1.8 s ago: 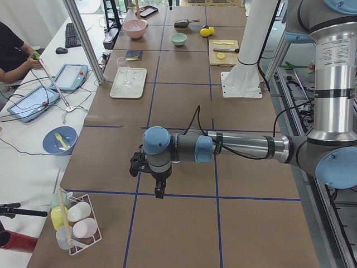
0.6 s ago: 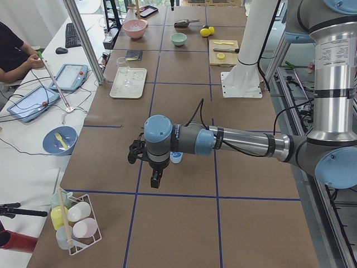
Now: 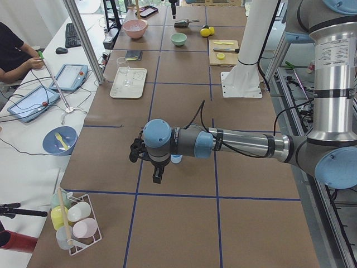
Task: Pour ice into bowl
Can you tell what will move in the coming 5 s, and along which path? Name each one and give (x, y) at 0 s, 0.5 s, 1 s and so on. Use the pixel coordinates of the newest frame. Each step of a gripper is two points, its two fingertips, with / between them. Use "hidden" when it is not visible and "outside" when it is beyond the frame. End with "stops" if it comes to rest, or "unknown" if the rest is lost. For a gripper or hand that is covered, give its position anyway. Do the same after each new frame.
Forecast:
green bowl: (178, 39) (178, 39) (179, 39) (179, 40) (179, 45) (179, 58) (178, 72) (178, 83) (179, 92) stops
robot's left gripper: (159, 178)/(164, 159) (158, 176)/(163, 157) (158, 176)/(163, 157) (158, 176)/(164, 157) (158, 175)/(164, 155) (158, 175)/(164, 155) (155, 174)/(162, 155) (154, 173)/(161, 154) (154, 173)/(161, 154) (155, 175)/(162, 156) (156, 170)/(164, 152)
robot's right gripper: (175, 22)/(174, 18) (177, 33)/(178, 29) (179, 37)/(179, 33) (180, 39)/(180, 37) (179, 38)/(179, 38) (179, 52)/(179, 52) (181, 75)/(181, 75) (182, 88)/(182, 88) (182, 90)/(183, 88) (176, 74)/(182, 70) (178, 47)/(181, 43)

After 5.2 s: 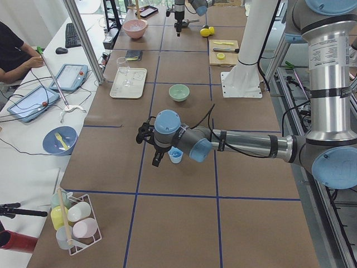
robot's left gripper: (157, 164)/(165, 147) (170, 157)/(177, 141) (174, 161)/(179, 145) (178, 160)/(180, 145) (180, 158)/(183, 143) (182, 160)/(184, 146) (182, 156)/(184, 142) (181, 158)/(183, 145) (180, 157)/(182, 145) (178, 162)/(180, 149) (176, 164)/(177, 151)
robot's right gripper: (178, 39)/(180, 35) (179, 30)/(180, 26) stops

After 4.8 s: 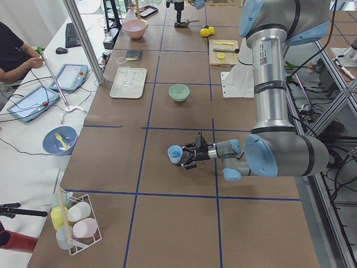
light blue cup: (175, 154) (175, 154) (175, 154) (174, 153) (173, 152) (172, 135) (173, 112) (176, 100) (178, 94) stops
reacher stick with green handle: (58, 87) (58, 87) (58, 87) (58, 87) (58, 87) (57, 87) (58, 86) (60, 84) (63, 79) stops
robot's left gripper: (177, 164)/(178, 151) (175, 163)/(176, 150) (172, 165)/(173, 152) (171, 164)/(171, 152) (169, 162)/(169, 153) (167, 144)/(168, 135) (166, 119)/(169, 111) (167, 107)/(171, 100) (171, 102)/(175, 98) (172, 97)/(175, 97) (172, 94)/(175, 99)

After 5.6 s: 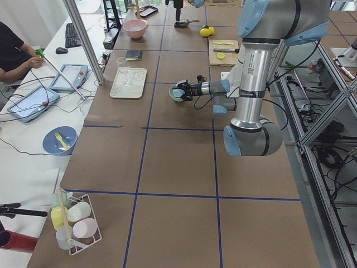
light blue cup: (178, 92) (178, 91) (177, 90) (177, 88) (177, 85) (178, 86) (179, 86) (180, 102) (180, 120) (180, 129) (180, 137)
reacher stick with green handle: (65, 79) (62, 82) (60, 85) (61, 83) (66, 76) (64, 78) (63, 81) (62, 82) (61, 83) (62, 81) (64, 78)
robot's left gripper: (172, 89)/(175, 97) (172, 85)/(174, 94) (171, 85)/(172, 95) (171, 81)/(172, 91) (170, 86)/(173, 92) (170, 91)/(174, 90) (171, 95)/(175, 91) (172, 109)/(176, 105) (173, 128)/(176, 123) (173, 145)/(176, 138) (174, 149)/(176, 140)

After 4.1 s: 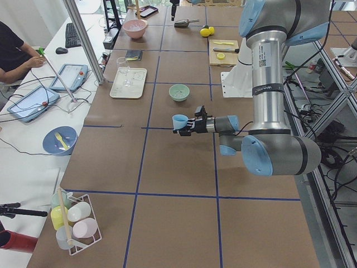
light blue cup: (180, 122) (180, 130) (180, 137) (180, 145) (179, 146) (177, 147) (173, 148) stops
reacher stick with green handle: (61, 83) (62, 80) (64, 78) (66, 76) (66, 76) (66, 76) (66, 76) (66, 76) (65, 77) stops
robot's left gripper: (173, 131)/(176, 125) (173, 146)/(176, 139) (174, 149)/(176, 140) (175, 154)/(177, 144) (174, 155)/(176, 146) (169, 156)/(171, 146) (168, 157)/(169, 148) (167, 157)/(168, 147) (167, 157)/(168, 147) (168, 157)/(170, 145) (168, 157)/(170, 144)

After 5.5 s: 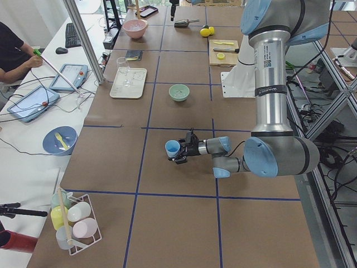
reacher stick with green handle: (63, 79) (63, 79) (63, 79) (63, 79) (59, 83) (56, 85) (58, 83) (59, 81) (61, 79) (63, 77) (64, 76)
robot's left gripper: (168, 159)/(171, 146) (169, 158)/(172, 145) (171, 158)/(174, 145) (174, 159)/(177, 146) (178, 160)/(180, 147) (180, 163)/(183, 150) (183, 173)/(186, 158) (182, 170)/(186, 155) (170, 172)/(176, 158) (157, 179)/(165, 165) (146, 180)/(151, 163)
robot's right gripper: (172, 22)/(173, 19) (172, 22)/(173, 19) (173, 22)/(173, 19) (173, 22)/(173, 19) (173, 22)/(173, 19) (173, 22)/(174, 19) (173, 22)/(174, 18) (173, 22)/(173, 19) (170, 24)/(172, 21) (170, 37)/(173, 34) (175, 61)/(179, 58)

